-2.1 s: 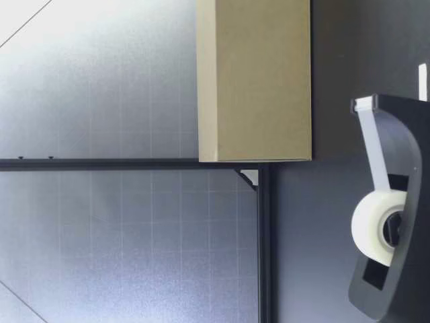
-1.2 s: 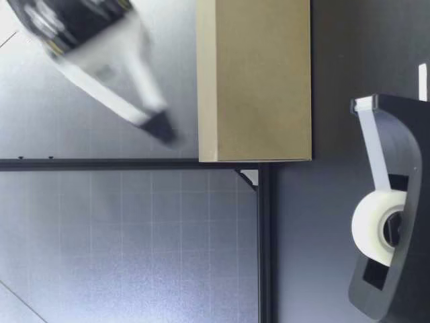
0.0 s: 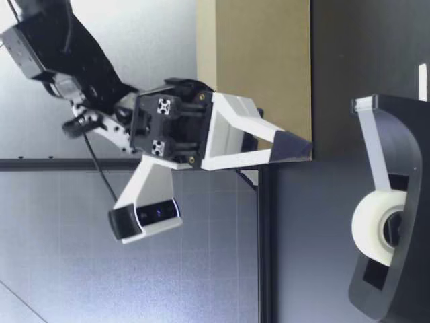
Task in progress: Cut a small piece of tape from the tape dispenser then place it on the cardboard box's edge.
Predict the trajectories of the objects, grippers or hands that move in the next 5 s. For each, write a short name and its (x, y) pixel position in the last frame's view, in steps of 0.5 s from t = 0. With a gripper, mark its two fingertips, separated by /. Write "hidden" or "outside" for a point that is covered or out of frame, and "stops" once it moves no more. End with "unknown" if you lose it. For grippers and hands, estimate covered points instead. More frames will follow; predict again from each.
small piece of translucent tape: (371, 135) (371, 135) (371, 135) (370, 135) (366, 135) (361, 128) (352, 92) (359, 64) (385, 62) (332, 85) (258, 113)
robot's right gripper: (280, 153)/(282, 153) (288, 158)/(311, 153) (316, 157)/(340, 152) (324, 156)/(348, 152) (333, 153)/(341, 151) (315, 159)/(317, 159) (308, 116)/(310, 116) (315, 86)/(316, 86) (347, 82)/(348, 82) (317, 85)/(318, 85) (201, 113)/(201, 113)

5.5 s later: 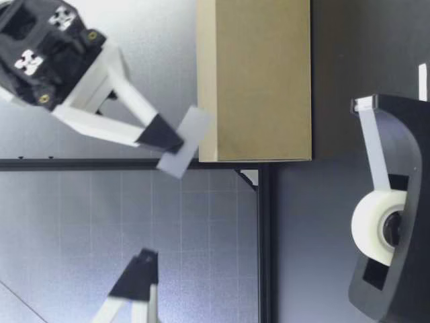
small piece of translucent tape: (185, 141) (177, 163) (181, 166) (181, 169) (180, 172) (179, 176) (183, 166) (187, 156) (200, 156) (213, 157) (214, 157)
robot's left gripper: (146, 269)/(138, 282) (162, 219)/(157, 223) (167, 206)/(163, 209) (169, 206)/(169, 206) (170, 206)/(170, 206) (171, 205)/(171, 205) (152, 196)/(152, 196) (180, 181)/(180, 181) (198, 179)/(198, 179) (207, 178)/(207, 178) (206, 178)/(206, 178)
robot's right gripper: (157, 145)/(157, 145) (141, 171)/(141, 171) (148, 174)/(148, 174) (151, 172)/(151, 173) (159, 168)/(161, 169) (165, 159)/(168, 159) (103, 117)/(108, 112) (124, 127)/(124, 122) (161, 135)/(161, 134) (192, 144)/(192, 144) (201, 151)/(201, 150)

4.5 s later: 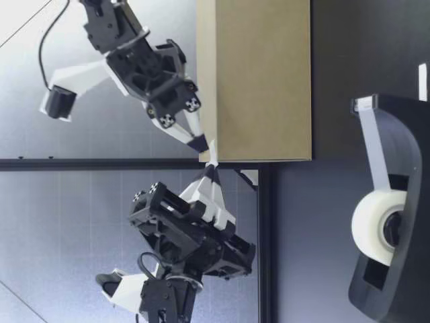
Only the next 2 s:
robot's left gripper: (207, 178)/(207, 178) (206, 178)/(206, 178) (212, 182)/(207, 179) (226, 197)/(203, 178) unknown
robot's right gripper: (192, 144)/(192, 144) (201, 151)/(201, 150) (200, 155)/(200, 154) (196, 155)/(196, 155) unknown

